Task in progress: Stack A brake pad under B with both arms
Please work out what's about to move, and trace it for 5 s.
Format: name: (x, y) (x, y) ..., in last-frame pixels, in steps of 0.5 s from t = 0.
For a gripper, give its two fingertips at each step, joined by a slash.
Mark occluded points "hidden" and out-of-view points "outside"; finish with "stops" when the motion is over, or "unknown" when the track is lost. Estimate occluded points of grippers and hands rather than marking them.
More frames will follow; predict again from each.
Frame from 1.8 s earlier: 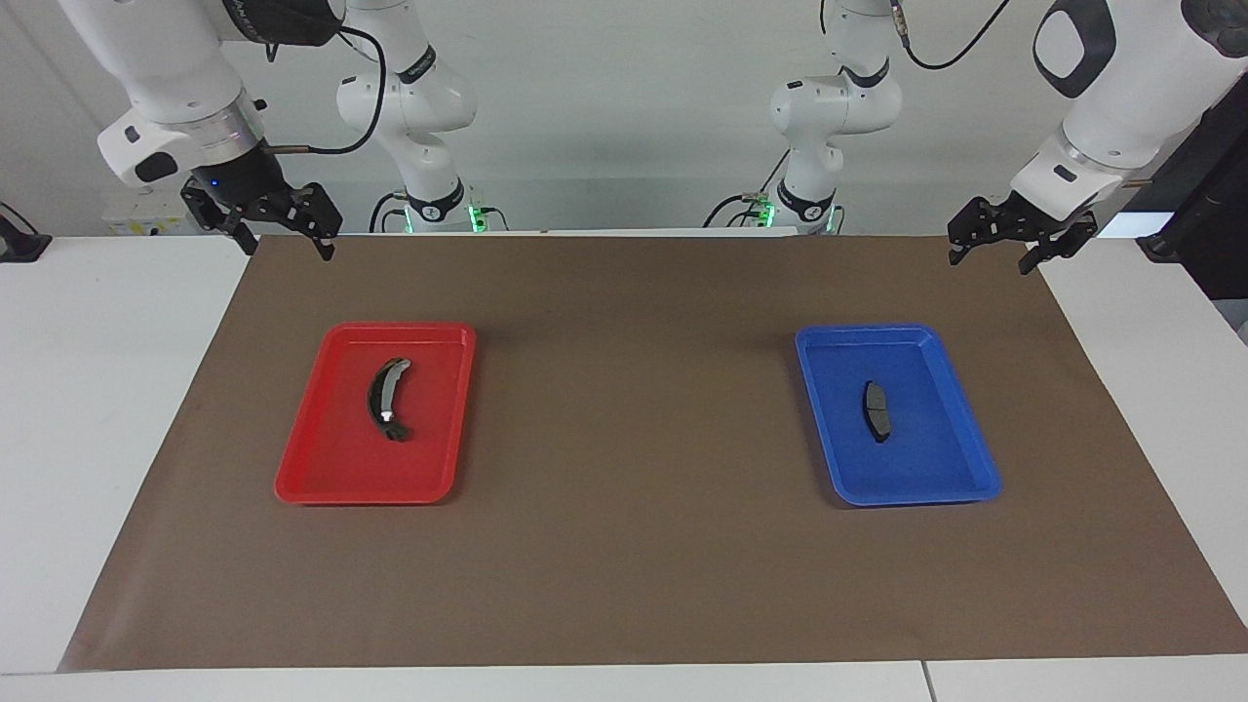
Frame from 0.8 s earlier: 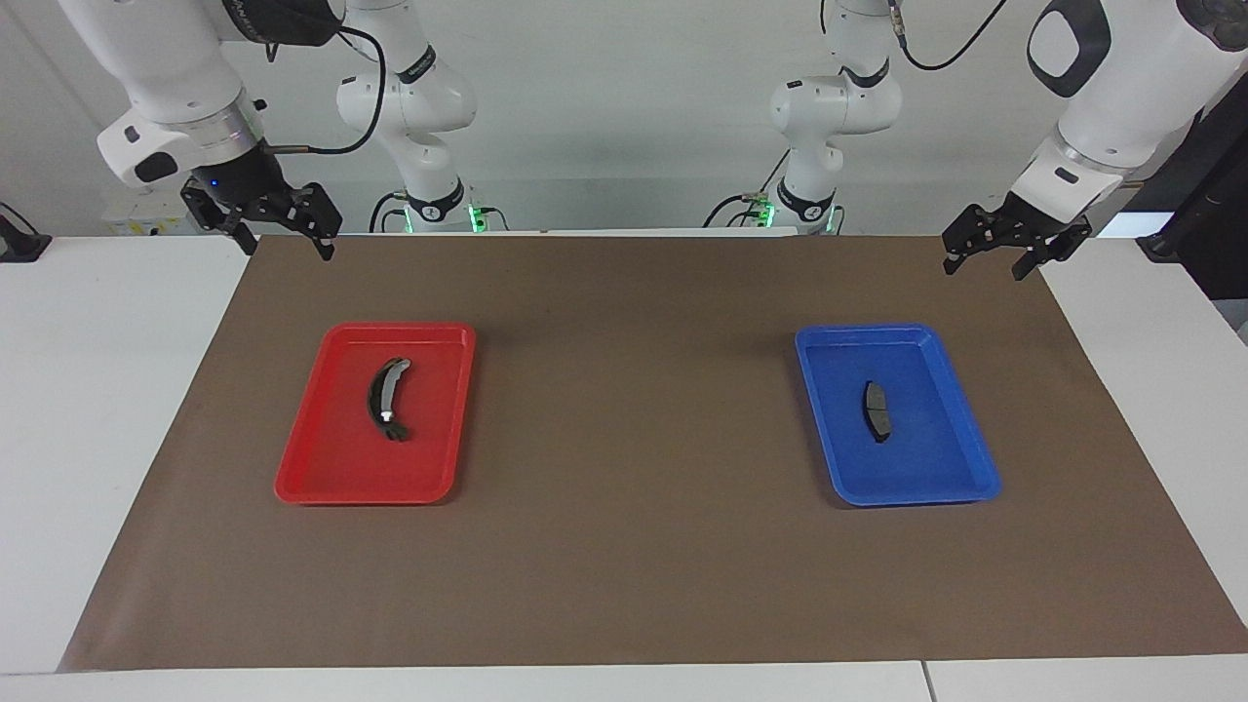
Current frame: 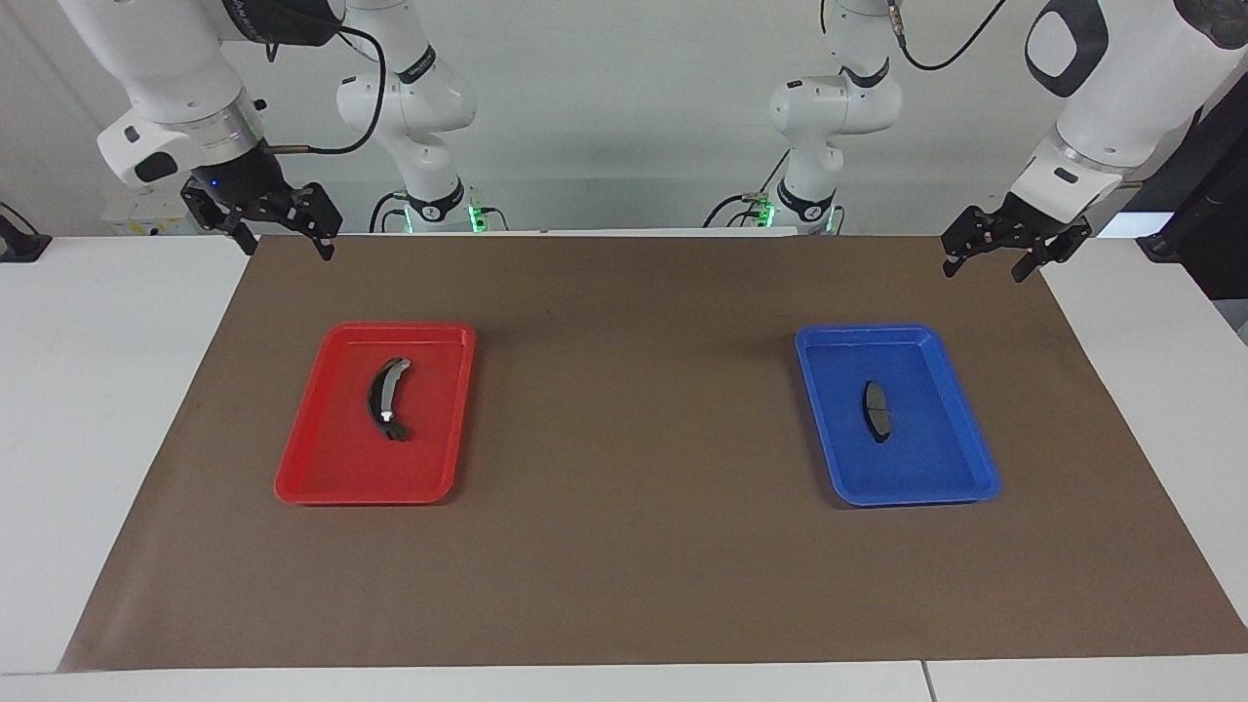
small dark brake pad: (877, 409) (877, 409) (877, 409) (877, 409) (877, 409) (877, 409) (877, 409) (841, 410) (758, 410) (692, 411) (685, 415)
robot's left gripper: (955, 269)/(1020, 273) (954, 280)/(1019, 283) (920, 307)/(982, 312) (877, 366)/(930, 371) (860, 408)/(908, 412) (856, 406)/(902, 409) (866, 404)/(887, 406) (843, 402)/(866, 406) (753, 401)/(776, 406) (679, 403)/(700, 406) (673, 410)/(695, 413)
robot's right gripper: (252, 249)/(324, 254) (252, 249)/(324, 254) (252, 249)/(324, 254) (252, 249)/(324, 254) (268, 287)/(336, 292) (323, 369)/(383, 369) (355, 400)/(409, 396) (357, 410)/(410, 405) (374, 412)/(398, 409) (374, 413)/(397, 409) (360, 403)/(385, 398)

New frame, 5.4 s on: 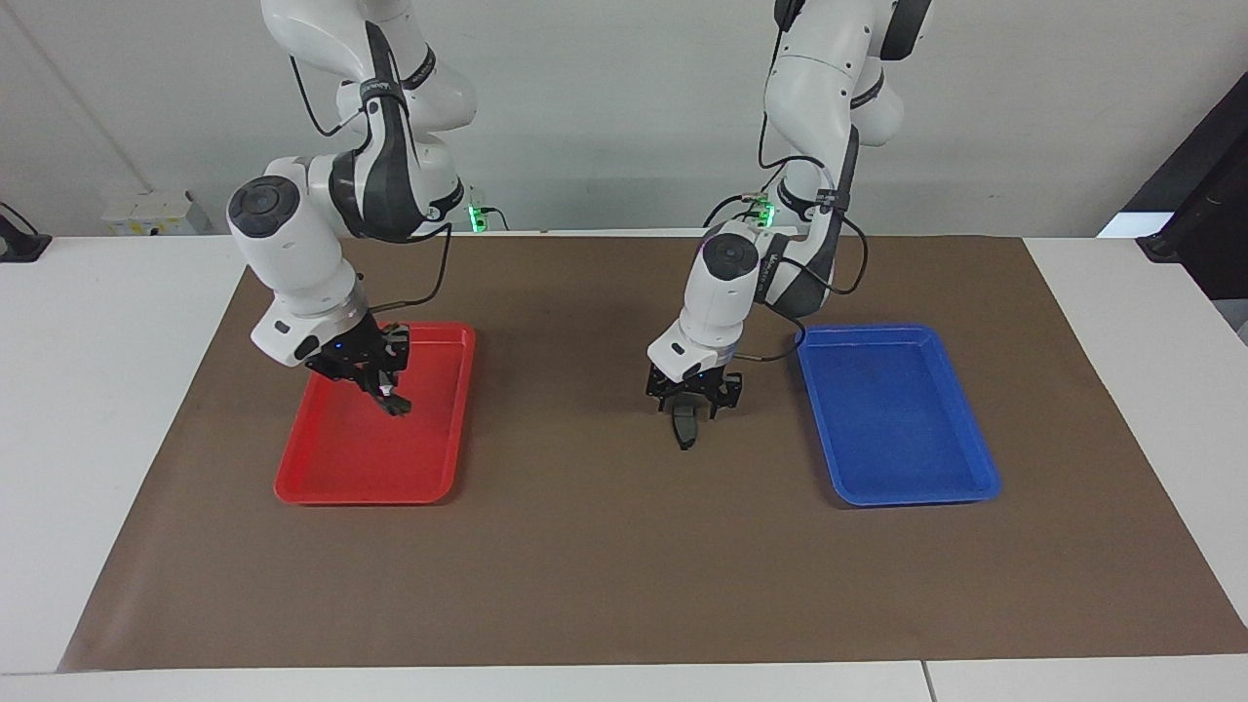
curved brake shoe with grey rib: (382, 374) (491, 382) (601, 395) (647, 398) (673, 403) (685, 407) (686, 408) (688, 412) stops
robot's left gripper: (665, 409)/(710, 415) (732, 390)/(789, 397) (884, 356)/(944, 369) (940, 277)/(1002, 289) (952, 254)/(1013, 266) stops
robot's right gripper: (366, 387)/(392, 383) (483, 385)/(508, 385) (587, 403)/(611, 403) (630, 405)/(654, 405) (648, 411)/(670, 410) (660, 413)/(682, 412) (662, 414)/(685, 412) (668, 425)/(692, 424) (667, 428)/(690, 426) (662, 426)/(698, 423) (630, 410)/(686, 409)

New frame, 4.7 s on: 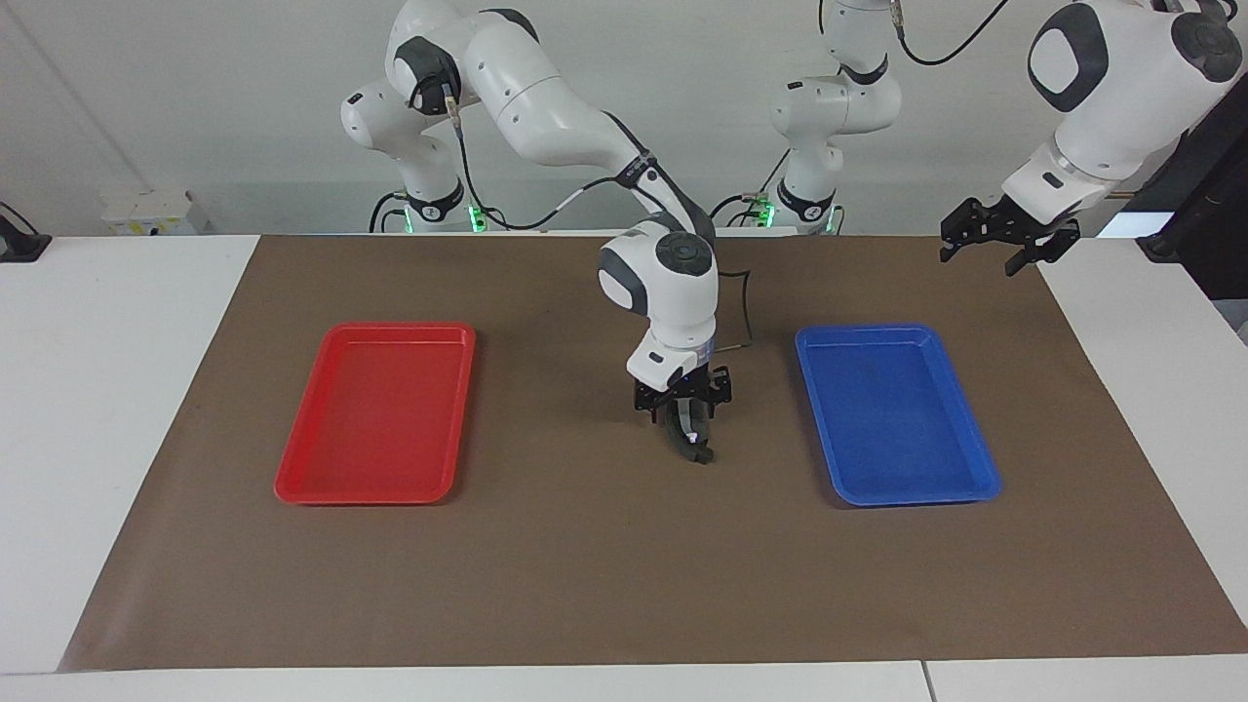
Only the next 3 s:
robot's right gripper: (656, 421)/(706, 417) (571, 411)/(632, 416) (382, 384)/(447, 398) (263, 287)/(332, 301) (254, 267)/(323, 279) stops

